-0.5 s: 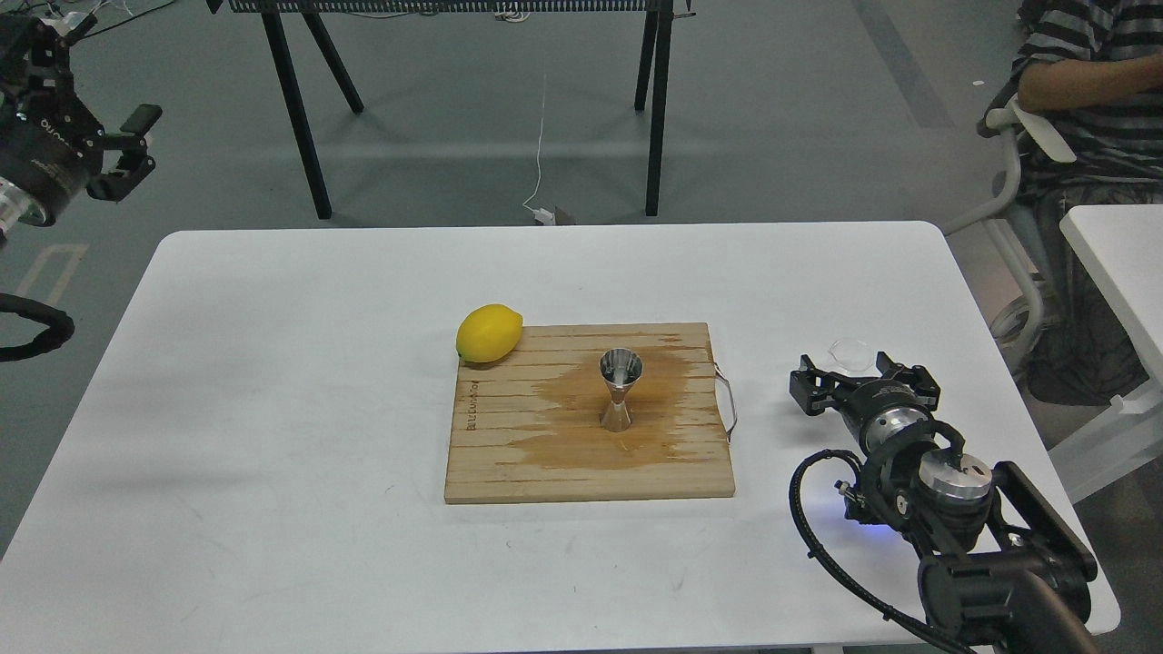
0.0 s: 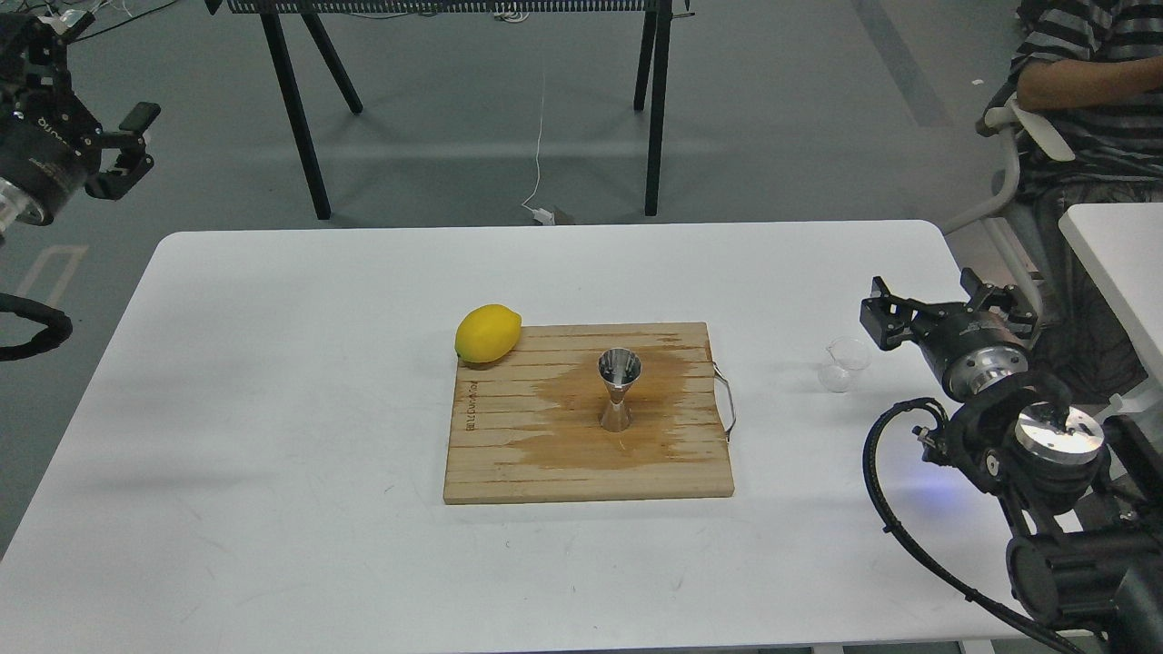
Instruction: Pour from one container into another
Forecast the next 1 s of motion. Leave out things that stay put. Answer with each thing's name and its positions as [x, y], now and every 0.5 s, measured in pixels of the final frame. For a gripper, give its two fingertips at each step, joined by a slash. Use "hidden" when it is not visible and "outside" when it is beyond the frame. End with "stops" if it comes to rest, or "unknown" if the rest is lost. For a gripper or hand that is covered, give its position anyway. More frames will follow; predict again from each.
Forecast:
robot's left gripper: [83, 18]/[143, 101] [130, 49]/[191, 125] [184, 123]/[247, 186]
robot's right gripper: [965, 272]/[883, 278] [988, 168]/[903, 204] [998, 177]/[918, 222]

